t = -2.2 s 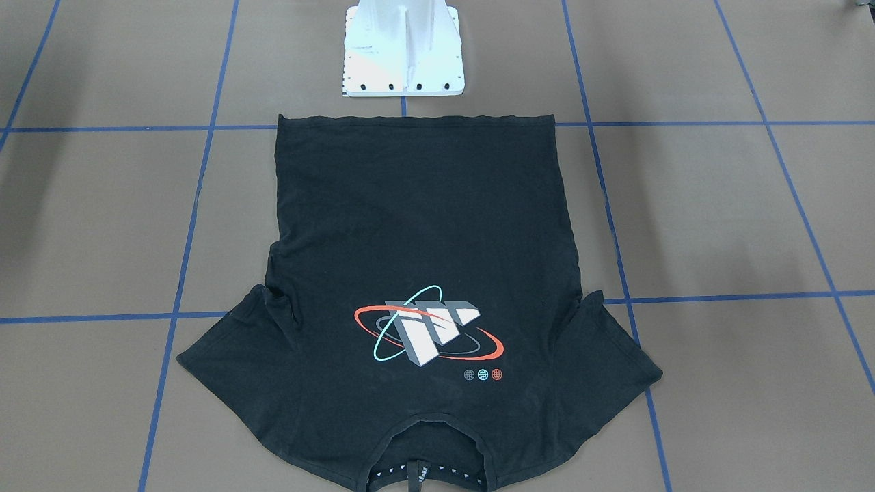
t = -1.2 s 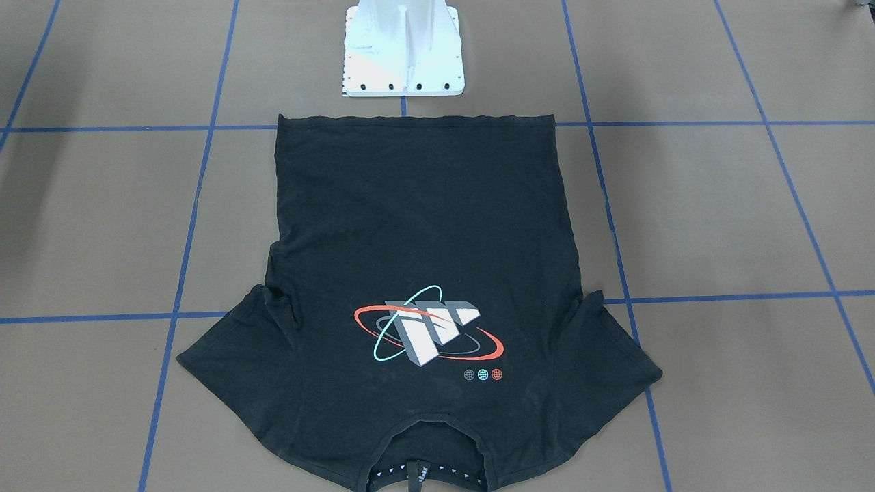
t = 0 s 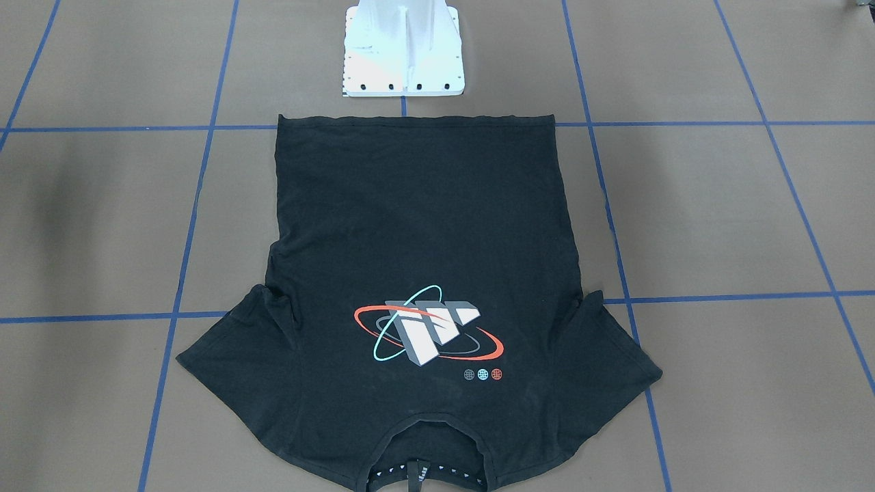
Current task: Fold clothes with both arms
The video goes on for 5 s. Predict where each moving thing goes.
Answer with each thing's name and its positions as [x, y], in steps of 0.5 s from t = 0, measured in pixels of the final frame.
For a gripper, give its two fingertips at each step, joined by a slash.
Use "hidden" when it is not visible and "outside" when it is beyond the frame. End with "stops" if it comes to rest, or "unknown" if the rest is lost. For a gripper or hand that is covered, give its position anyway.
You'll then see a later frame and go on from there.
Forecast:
robot's right gripper: outside [70, 314]/[6, 328] [174, 344]/[120, 352] [199, 348]/[153, 353] [200, 354]/[161, 360] [197, 358]/[168, 362] [196, 358]/[173, 361] [187, 360]/[187, 360] [199, 364]/[199, 364] [265, 363]/[265, 363] [324, 363]/[323, 363]

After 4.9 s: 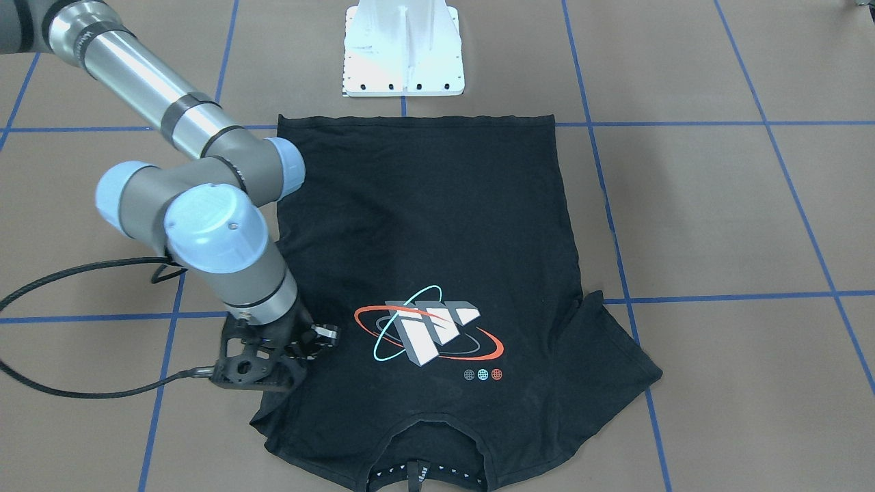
robot's left gripper: outside outside outside outside outside [866, 304]/[807, 280] [787, 365]/[732, 349] [706, 376]/[657, 367] [682, 377]/[638, 370] [671, 382]/[643, 378] [668, 382]/[644, 378]
robot's right gripper: [309, 362]/[308, 362] [352, 363]/[351, 363] [372, 355]/[372, 355] [381, 351]/[373, 350] [406, 342]/[355, 339] [366, 311]/[306, 310] [215, 267]/[152, 273] [100, 240]/[33, 253] [62, 233]/outside stops

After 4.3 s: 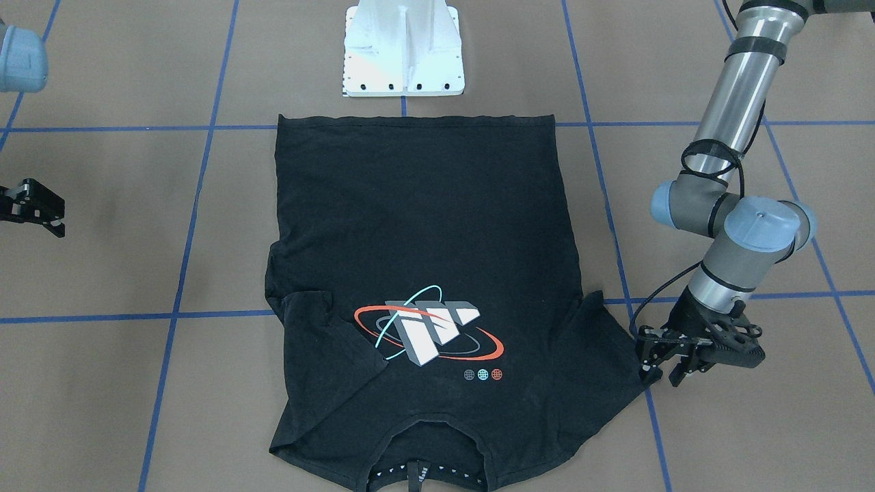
robot's left gripper: [670, 382]/[642, 378] [670, 382]/[642, 378] [666, 381]/[645, 378] [667, 380]/[647, 377] [664, 379]/[650, 377] [658, 377]/[653, 377] [647, 370]/[647, 370] [608, 385]/[608, 385] [520, 370]/[519, 370] [473, 357]/[473, 357] [476, 356]/[461, 358]

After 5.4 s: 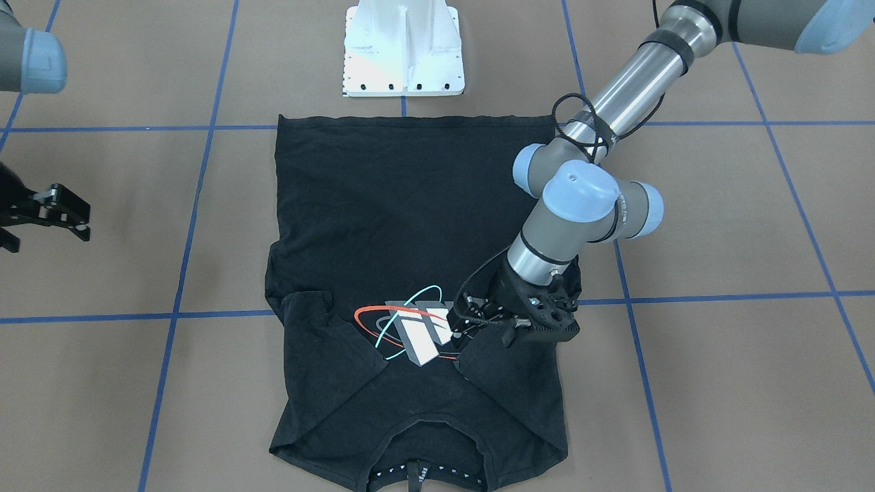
robot's left gripper: [503, 344]/[457, 344] [525, 276]/[480, 270] [544, 194]/[504, 183] [563, 155]/[525, 145] [563, 129]/[526, 122] [561, 124]/[529, 119] [551, 123]/[533, 120] [547, 123]/[538, 122] [550, 123]/[537, 121] [544, 122]/[544, 122] [541, 119]/[541, 119]
robot's right gripper: [88, 237]/[23, 247] [161, 215]/[107, 221] [220, 157]/[172, 161] [262, 114]/[216, 116] [269, 101]/[225, 103] stops

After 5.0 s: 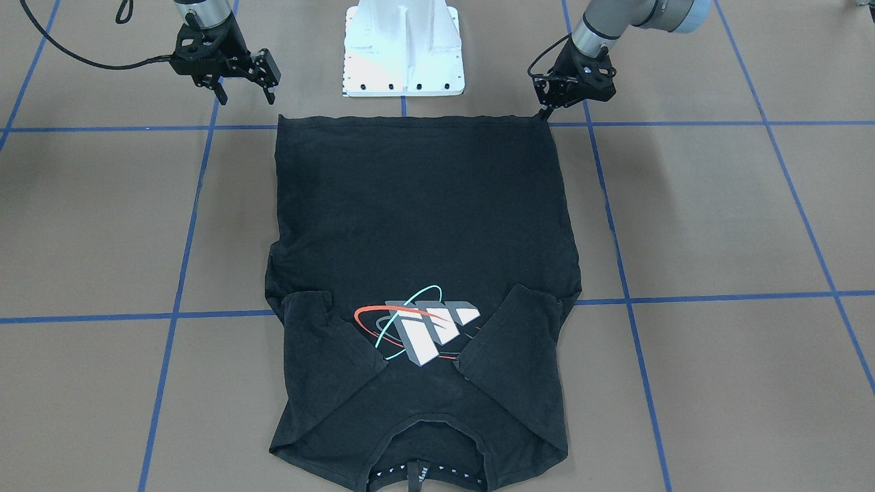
black printed T-shirt: [421, 298] [421, 298] [421, 298] [421, 298] [421, 298] [420, 297] [420, 297] [423, 263] [418, 227] [410, 190] [410, 205]
robot's left gripper: [541, 119]/[541, 119] [538, 116]/[538, 116] [536, 114]/[536, 113] [536, 113]/[535, 113] [535, 112]/[535, 112] [535, 112]/[535, 112] [536, 104]/[536, 103] [531, 55]/[531, 55] [530, 14]/[530, 14] [531, 2]/[530, 2] [536, 35]/[536, 35]
robot's right gripper: [271, 104]/[227, 105] [288, 112]/[246, 113] [304, 118]/[269, 118] [295, 122]/[268, 121] [292, 123]/[272, 123] [285, 123]/[280, 123] [285, 114]/[284, 114] [282, 80]/[282, 80] [282, 4]/[282, 5] outside [246, 34]/[246, 34]

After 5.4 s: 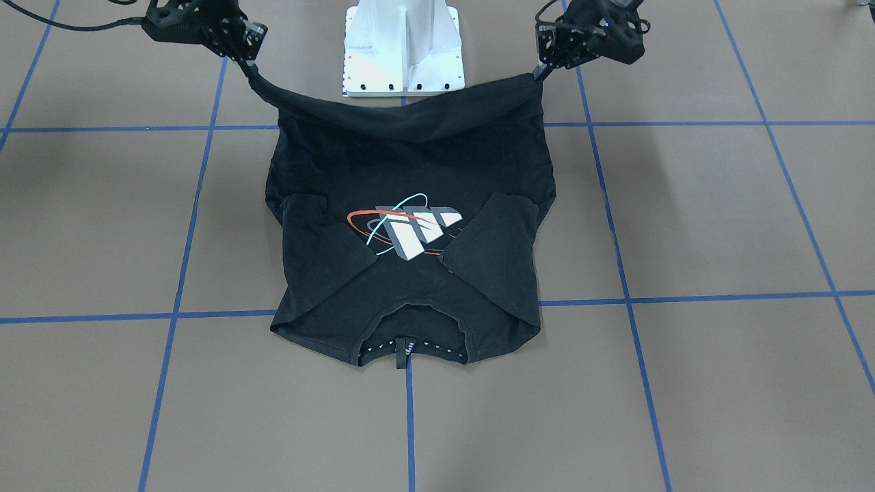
black printed T-shirt: [410, 225] [409, 235] [409, 244] [409, 249] [409, 255] [410, 261] [411, 265] [412, 269] stops
robot's left gripper: [536, 81]/[535, 81] [556, 124]/[555, 124] [564, 182]/[563, 182] [570, 232]/[569, 232] [571, 271]/[570, 271] [581, 294]/[580, 294] [577, 315]/[576, 315] [576, 325]/[576, 325] [586, 330]/[579, 330] [610, 312]/[565, 303] [611, 249]/[566, 235]
robot's right gripper: [253, 76]/[253, 76] [246, 101]/[245, 101] [250, 153]/[249, 152] [247, 200]/[247, 200] [245, 243]/[244, 243] [235, 270]/[234, 270] [242, 293]/[241, 292] [242, 303]/[241, 303] [236, 305]/[234, 304] [245, 301]/[209, 294] [235, 269]/[179, 263]

